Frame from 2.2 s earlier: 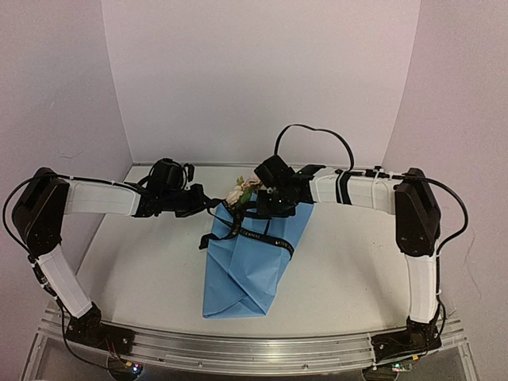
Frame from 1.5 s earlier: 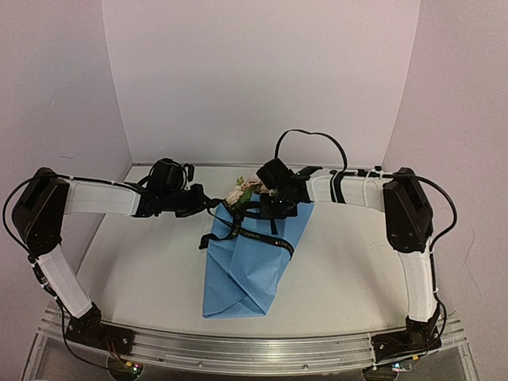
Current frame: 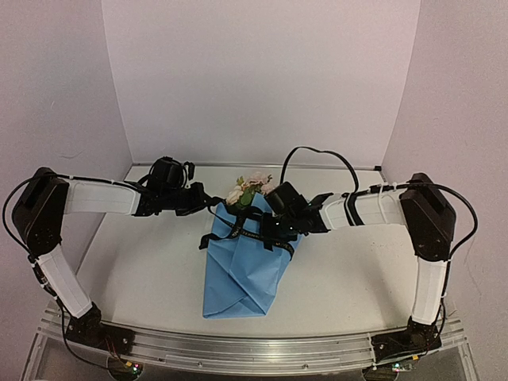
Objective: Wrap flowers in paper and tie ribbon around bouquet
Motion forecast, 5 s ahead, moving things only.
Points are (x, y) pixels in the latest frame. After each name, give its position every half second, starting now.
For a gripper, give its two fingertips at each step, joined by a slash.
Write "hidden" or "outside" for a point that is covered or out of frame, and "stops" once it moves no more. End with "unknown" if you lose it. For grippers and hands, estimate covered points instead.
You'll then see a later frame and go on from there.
left gripper: (214, 199)/(214, 202) (215, 199)/(215, 202) (216, 198)/(216, 201) (216, 198)/(216, 201) (216, 198)/(216, 201) (216, 198)/(216, 201) (216, 198)/(216, 201) (214, 197)/(214, 200) (210, 196)/(210, 199) (204, 196)/(204, 199) (193, 210)/(192, 213)
right gripper: (265, 239)/(268, 240) (265, 240)/(269, 242) (266, 241)/(269, 243) (265, 243)/(268, 245) (263, 245)/(267, 246) (262, 245)/(265, 247) (259, 244)/(262, 246) (263, 248)/(267, 249) (283, 250)/(286, 252) (316, 241)/(317, 244) (326, 235)/(327, 238)

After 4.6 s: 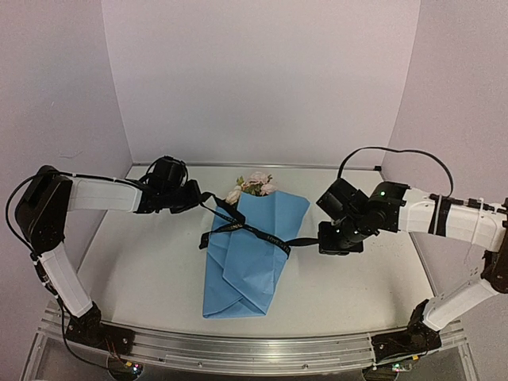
black printed ribbon: (247, 229) (249, 235) (251, 239) (251, 239) (252, 238) (251, 239) (255, 241) stops
left gripper: (203, 196)/(203, 199) (192, 212)/(191, 215) (184, 222)/(182, 225) (183, 220)/(181, 223) (182, 218)/(180, 220) (172, 224)/(169, 225) (167, 230)/(164, 232) (172, 232)/(170, 234) stops
right gripper: (321, 240)/(321, 243) (327, 234)/(328, 237) (331, 230)/(332, 233) (329, 229)/(330, 232) (327, 227)/(328, 231) (327, 225)/(327, 229) (325, 224)/(330, 228) (312, 234)/(322, 242) (292, 246)/(301, 260) (287, 247)/(290, 257) (294, 245)/(295, 250)

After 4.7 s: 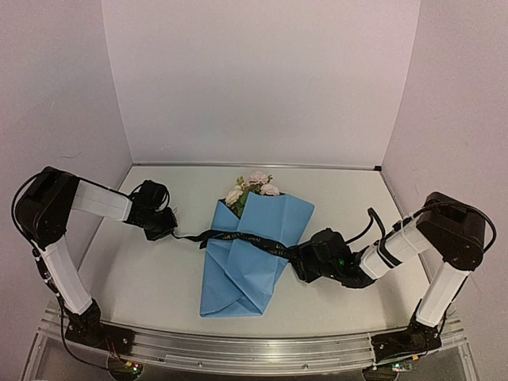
bouquet in blue paper: (250, 246) (250, 246) (250, 246) (250, 246) (249, 246) (252, 245) (253, 246) (258, 248) stops
black printed ribbon: (260, 244) (257, 241) (253, 239) (251, 238) (249, 238) (248, 235) (250, 235) (254, 238) stops
left gripper: (174, 231)/(171, 233) (174, 231)/(171, 233) (171, 229)/(170, 231) (163, 226)/(162, 228) (143, 224)/(143, 227) (130, 225)/(129, 227) (124, 228)/(123, 230) (116, 230)/(115, 232) (115, 235)/(114, 238) (122, 231)/(121, 234) (125, 233)/(124, 236)
right gripper: (290, 249)/(291, 256) (296, 242)/(298, 246) (299, 237)/(301, 241) (310, 234)/(312, 238) (335, 237)/(337, 241) (357, 235)/(358, 238) (370, 239)/(372, 242) (378, 241)/(379, 244) (381, 243)/(382, 247) (375, 242)/(376, 245) (368, 237)/(377, 249)

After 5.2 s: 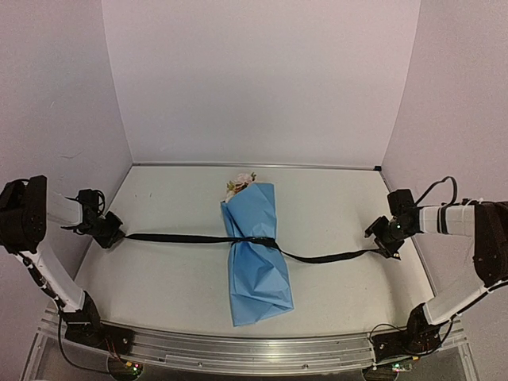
left gripper: (125, 234)/(125, 237) (126, 234)/(126, 237) (127, 233)/(127, 237) (128, 233)/(127, 237) (131, 230)/(128, 237) (150, 227)/(144, 239) (177, 227)/(170, 242) (204, 228)/(197, 245) (208, 238)/(205, 245) (193, 233)/(192, 236) (174, 228)/(173, 232)
right gripper: (365, 235)/(378, 251) (337, 241)/(347, 258) (306, 247)/(314, 265) (291, 247)/(294, 260) (290, 244)/(291, 247) (290, 240)/(291, 243) (290, 240)/(291, 243) (291, 240)/(291, 243) (291, 240)/(291, 243) (302, 237)/(303, 240) (318, 238)/(319, 241)

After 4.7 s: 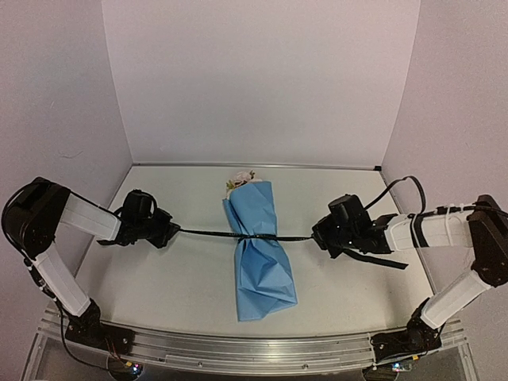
bouquet in blue paper: (258, 248) (259, 248) (256, 250) (243, 246) (230, 242) stops
black printed ribbon: (256, 239) (255, 240) (247, 244) (241, 240) (235, 237) (235, 237) (238, 238) (243, 240) (249, 242) stops
left gripper: (180, 227)/(179, 230) (169, 229)/(168, 233) (159, 233)/(158, 235) (154, 221)/(153, 223) (150, 209)/(149, 212) (153, 207)/(152, 210) (159, 208)/(157, 211) (170, 206)/(168, 209) (185, 200)/(183, 203) (189, 194)/(188, 197) (187, 191)/(186, 194)
right gripper: (311, 235)/(312, 238) (323, 240)/(324, 243) (329, 241)/(329, 244) (316, 240)/(317, 243) (303, 238)/(304, 242) (297, 241)/(302, 244) (293, 243)/(302, 248) (269, 224)/(279, 232) (218, 195)/(227, 209) (187, 209)/(196, 227) (181, 206)/(189, 223)

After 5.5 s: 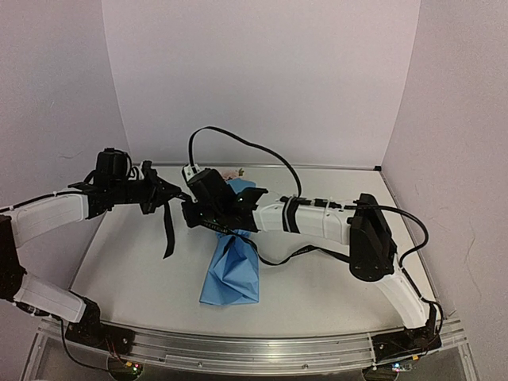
black printed ribbon: (253, 244) (258, 245) (264, 247) (264, 247) (264, 247) (264, 247) (262, 246) (259, 244) stops
left gripper: (182, 190)/(181, 194) (175, 186)/(169, 197) (172, 179)/(168, 184) (195, 202)/(193, 205) (203, 206)/(203, 210) (207, 204)/(206, 208) (201, 200)/(201, 204) (195, 196)/(194, 198) (191, 192)/(190, 194) (187, 189)/(186, 192) (183, 190)/(183, 192)
right gripper: (186, 203)/(190, 214) (193, 193)/(195, 198) (202, 198)/(205, 201) (202, 202)/(205, 205) (203, 201)/(206, 204) (205, 198)/(207, 202) (206, 199)/(211, 207) (209, 196)/(216, 212) (203, 206)/(210, 222) (199, 213)/(206, 226) (200, 210)/(206, 222)

